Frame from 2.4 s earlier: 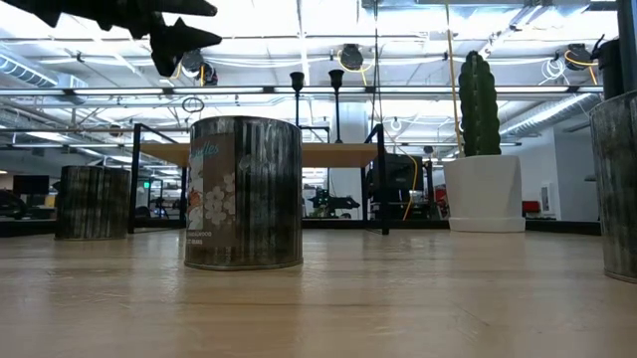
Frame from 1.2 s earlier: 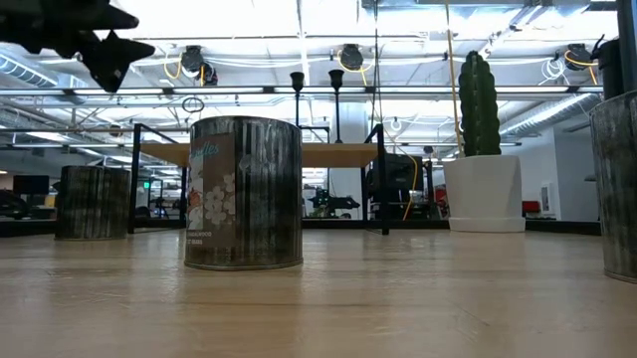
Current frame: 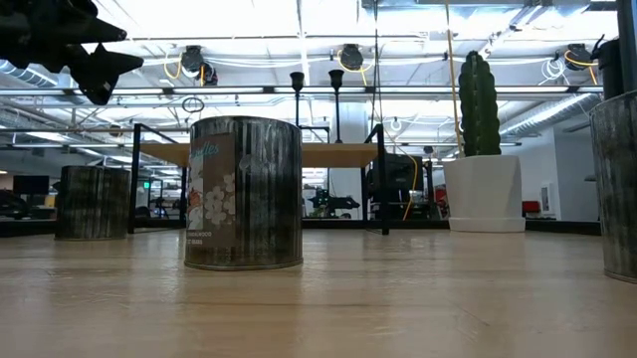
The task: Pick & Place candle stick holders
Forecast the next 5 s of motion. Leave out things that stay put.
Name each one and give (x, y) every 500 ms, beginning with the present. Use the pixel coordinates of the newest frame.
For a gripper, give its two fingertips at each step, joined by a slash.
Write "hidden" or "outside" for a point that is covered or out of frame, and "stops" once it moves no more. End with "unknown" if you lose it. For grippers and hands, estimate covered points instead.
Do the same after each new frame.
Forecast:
black candlestick holder: hidden hidden hidden hidden hidden hidden hidden hidden (560, 93) (423, 76) (352, 56)
robot's left gripper: (142, 61)/(123, 35) (140, 60)/(121, 34) (140, 65)/(121, 38) (140, 65)/(121, 38) (139, 65)/(121, 38) (139, 65)/(121, 38) (139, 65)/(121, 38) (140, 65)/(121, 38) (140, 65)/(121, 38) (139, 65)/(121, 39) (137, 74)/(119, 47)
robot's right gripper: outside outside outside outside outside outside outside outside (579, 24)/(579, 26) (452, 20)/(452, 22) (382, 14)/(383, 15)

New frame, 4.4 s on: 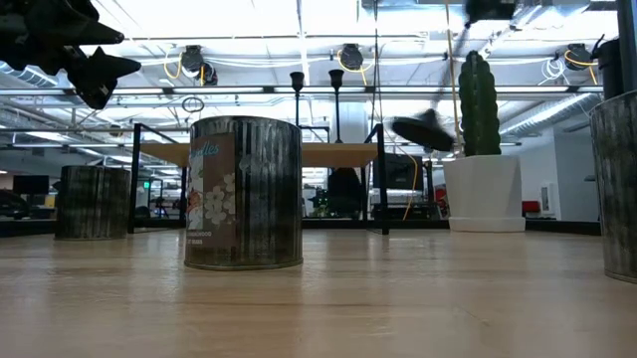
black candlestick holder: (441, 82) (353, 54) (346, 66) (340, 79) (335, 89) (333, 95) (338, 94) (343, 94) (344, 96) (339, 97) (331, 98)
robot's right gripper: (473, 23)/(473, 25) (388, 12)/(388, 14) (369, 30)/(369, 31) (359, 56)/(360, 57) (353, 65)/(355, 66) (355, 68)/(356, 69) (361, 61)/(362, 62) (364, 62)/(365, 63) (355, 58)/(358, 62) (345, 62)/(348, 65) (329, 56)/(332, 60)

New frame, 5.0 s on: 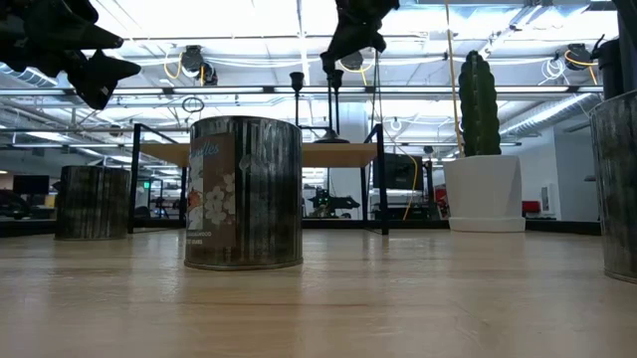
robot's right gripper: (329, 56)/(332, 60) (318, 29)/(321, 32) (347, 73)/(347, 73) (342, 122)/(342, 122) (337, 123)/(337, 123) (330, 118)/(330, 118) (326, 115)/(326, 115) (333, 121)/(333, 121) (341, 141)/(341, 141) (334, 138)/(334, 138) (344, 132)/(344, 132)

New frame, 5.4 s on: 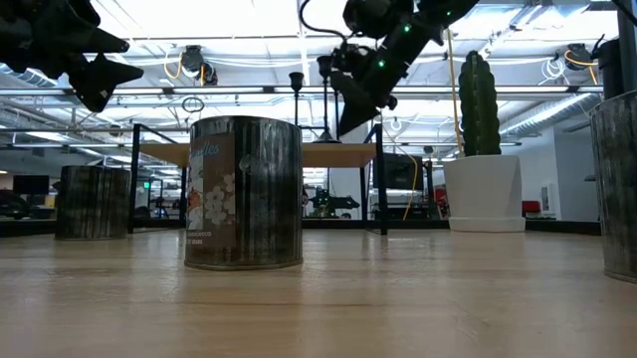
robot's right gripper: (341, 136)/(341, 136) (334, 140)/(334, 140) (328, 136)/(328, 136) (326, 134)/(326, 134) (319, 127)/(319, 127) (322, 137)/(322, 137) (327, 137)/(327, 137) (335, 137)/(335, 137) (327, 129)/(327, 129) (322, 123)/(322, 123) (317, 116)/(317, 116)

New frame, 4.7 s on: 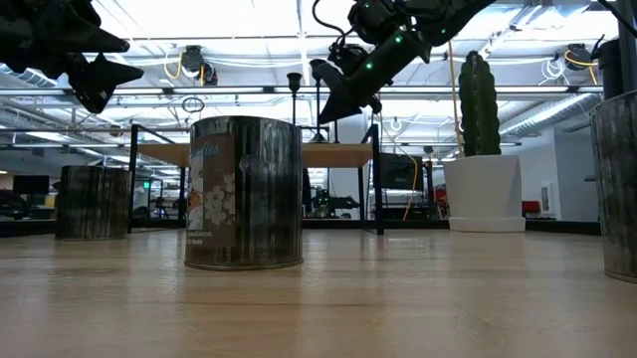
robot's left gripper: (142, 73)/(127, 47) (142, 73)/(127, 47) (142, 73)/(127, 47) (142, 73)/(127, 47) (142, 73)/(127, 47) (146, 33)/outside (128, 91)/(139, 69) (133, 87)/(146, 69) (156, 72)/(167, 50) (155, 72)/(168, 50) (95, 117)/(118, 109)
robot's right gripper: (321, 121)/(321, 121) (318, 117)/(318, 117) (324, 121)/(324, 121) (347, 97)/(347, 97) (386, 66)/(386, 66) (393, 75)/(393, 75) (408, 74)/(408, 74) (435, 58)/(435, 58) (466, 57)/(466, 57) (468, 73)/(468, 73) (477, 91)/(477, 91)

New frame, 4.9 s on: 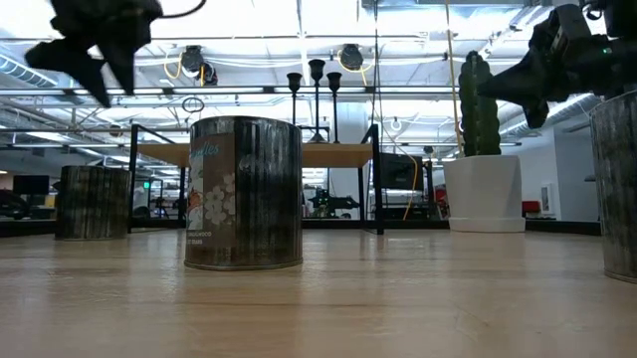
ribbed metal candle tin: (94, 203) (94, 203) (94, 203) (94, 203) (95, 203) (103, 195) (127, 166) (196, 79) (201, 95) (205, 112) (205, 129)
robot's left gripper: (110, 110)/(132, 98) (85, 129)/(109, 129) (69, 158)/(94, 158) (63, 180)/(89, 180) (75, 190)/(95, 189) (87, 190)/(88, 190) (114, 160)/(114, 160) (182, 61)/(182, 61) (202, 61)/(202, 61) (194, 103)/(194, 103) (192, 123)/(192, 123)

